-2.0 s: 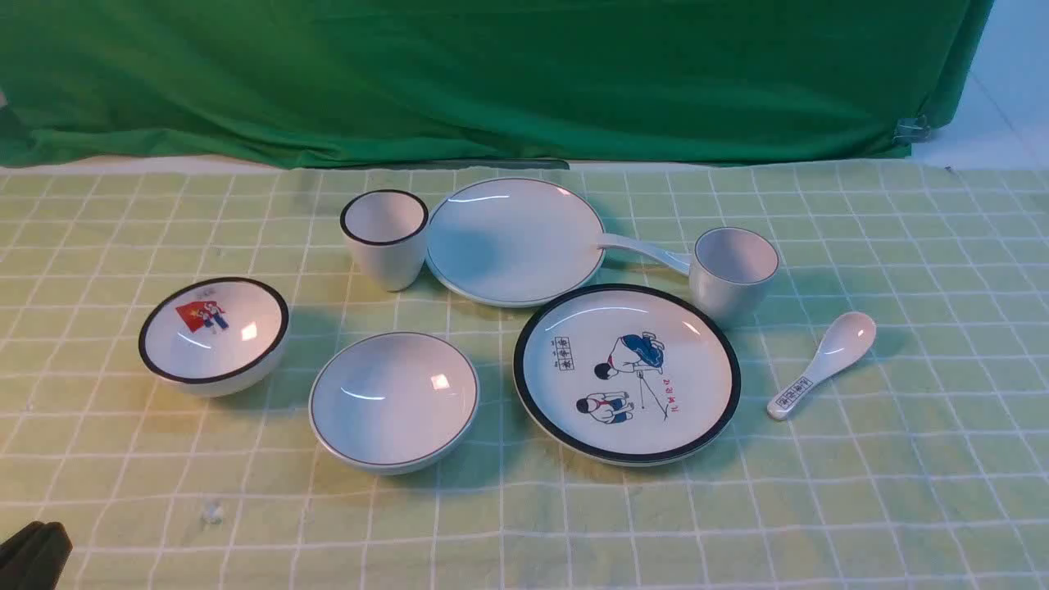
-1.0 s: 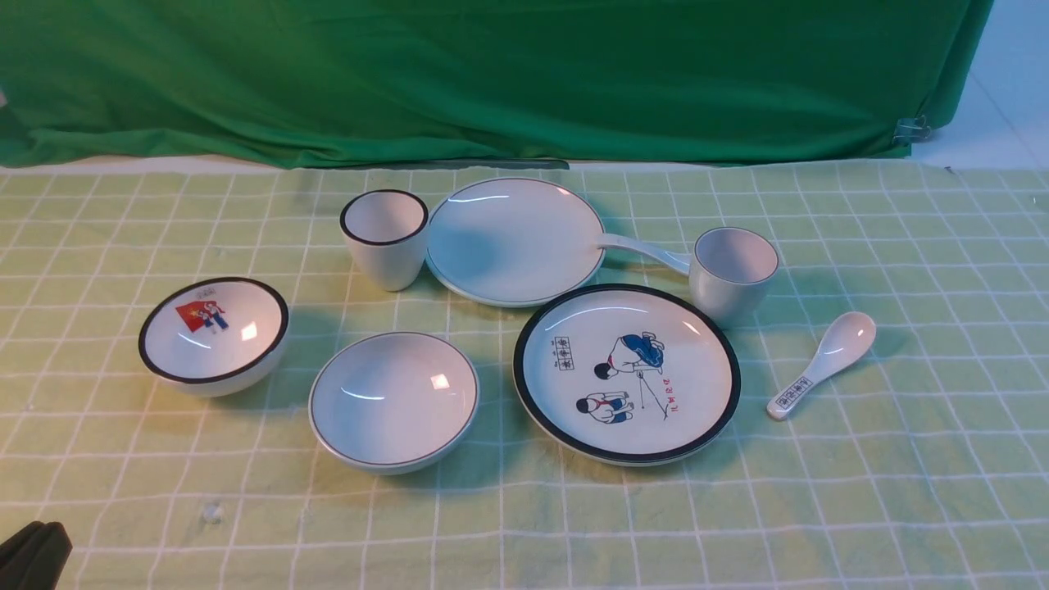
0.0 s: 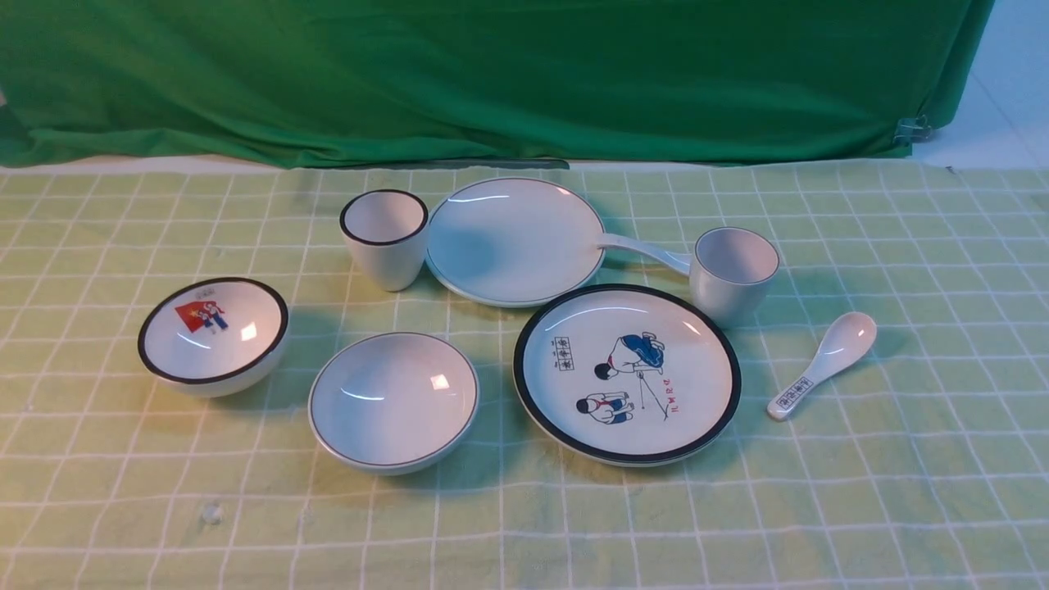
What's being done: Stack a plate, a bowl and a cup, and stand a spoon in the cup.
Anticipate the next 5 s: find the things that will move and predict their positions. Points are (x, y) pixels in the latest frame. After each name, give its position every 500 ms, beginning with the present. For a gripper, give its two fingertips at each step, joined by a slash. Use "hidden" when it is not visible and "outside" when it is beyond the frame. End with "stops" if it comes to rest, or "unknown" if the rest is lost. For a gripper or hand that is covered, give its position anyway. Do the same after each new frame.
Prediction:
plain white bowl with thin rim: (393, 402) (393, 402) (393, 402) (394, 402) (395, 403) (404, 391) (448, 329) (492, 267) (528, 218) stops
robot's left gripper: outside outside (53, 194)/(56, 192) (256, 439)/(273, 434) (281, 433)/(347, 416) (328, 404)/(342, 400) (430, 211)/(434, 211) (471, 191)/(474, 191) (450, 199)/(473, 203) outside (387, 30)/(388, 30)
robot's right gripper: outside outside outside (901, 523)/(903, 522) (819, 565)/(821, 564) (815, 564)/(818, 561) (802, 531)/(808, 527) (799, 523)/(806, 519) (798, 520)/(805, 515) (751, 415)/(798, 389) (753, 280)/(800, 271)

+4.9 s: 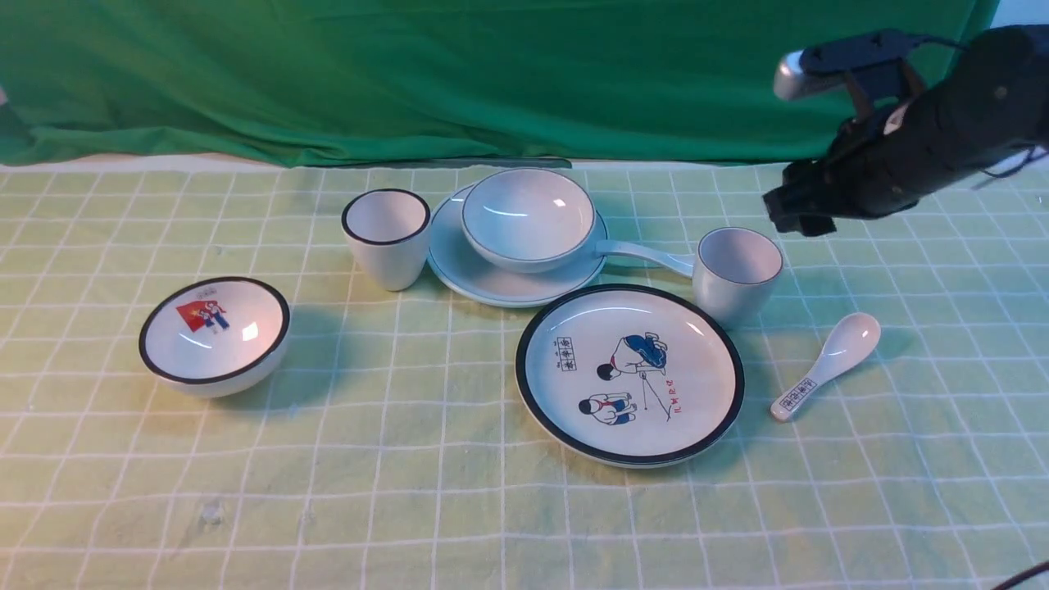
plain white cup with thin rim: (733, 274) (660, 225) (586, 175) (549, 184) (537, 204) stops
plain white spoon: (674, 257) (674, 257) (674, 257) (674, 257) (674, 257) (674, 257) (674, 257) (674, 257) (671, 261) (675, 247) (668, 220)
robot's left gripper: outside (191, 316)/(192, 317) (207, 421)/(208, 422) (216, 405)/(217, 406) (216, 400)/(218, 400) (216, 399)/(218, 400) (216, 399)/(218, 400) (213, 399)/(216, 400) (209, 397)/(211, 398) stops
robot's right gripper: (765, 275)/(814, 265) (759, 313)/(768, 310) (646, 179)/(654, 175) (570, 233)/(578, 229) (549, 245)/(566, 238) (535, 233)/(577, 217) (635, 128)/(684, 99) (649, 309)/(677, 277) (623, 304)/(637, 287) (626, 300)/(635, 290) (608, 199)/(622, 200)

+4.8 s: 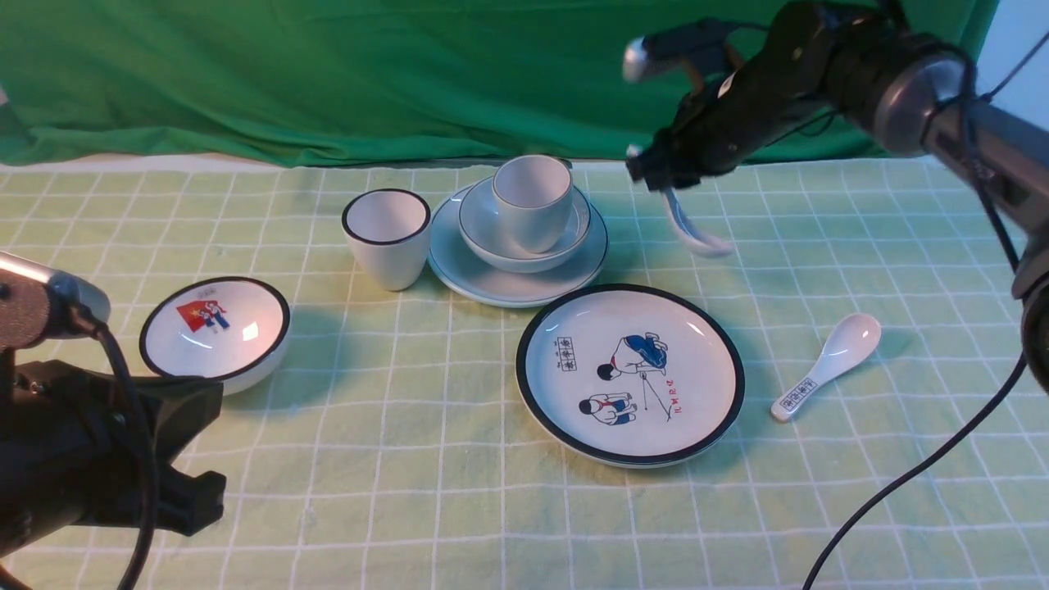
plain white bowl with thin rim: (524, 223) (515, 222) (506, 221) stops
plain white cup with thin rim: (533, 203) (523, 202) (513, 202) stops
plain white spoon: (685, 218) (635, 225) (588, 231) (581, 229) (575, 227) stops
robot's left gripper: (208, 394)/(210, 395) (215, 395)/(217, 395) (215, 395)/(217, 395) (215, 395)/(217, 395) (215, 395)/(217, 395) (197, 380)/(200, 381) (136, 344)/(138, 345) (131, 337)/(134, 338) stops
robot's right gripper: (636, 228)/(649, 225) (593, 221)/(607, 224) (553, 226)/(567, 228) (553, 218)/(568, 220) (546, 218)/(574, 223) outside outside outside (1030, 482)/(1036, 483) outside outside

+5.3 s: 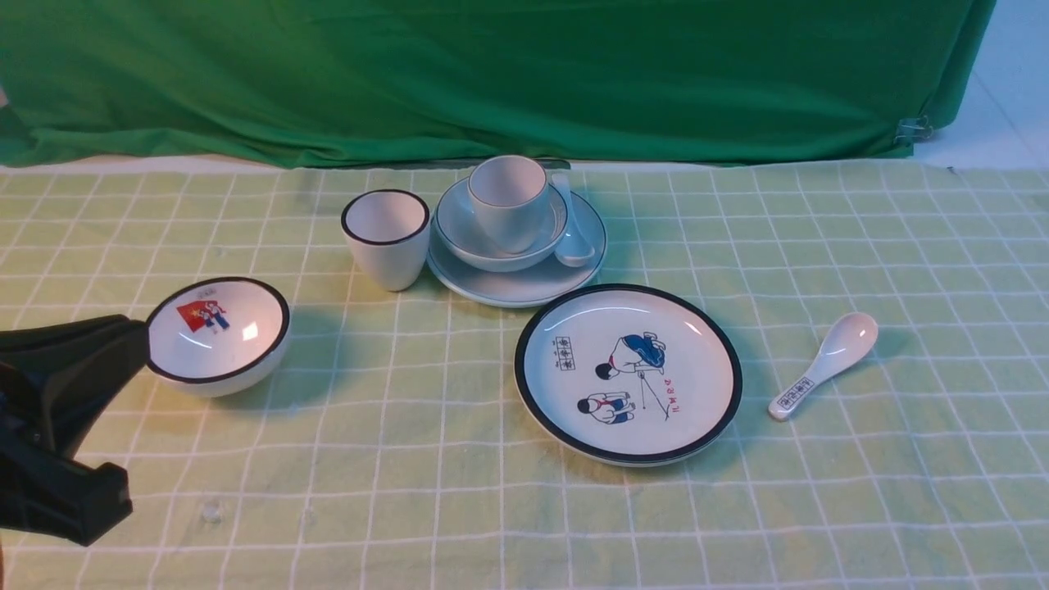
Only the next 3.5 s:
robot's left gripper: (131, 338)/(134, 339) (131, 338)/(134, 339) (131, 338)/(134, 339) (83, 406)/(86, 407) (83, 523)/(86, 523) (71, 544)/(74, 544) stops

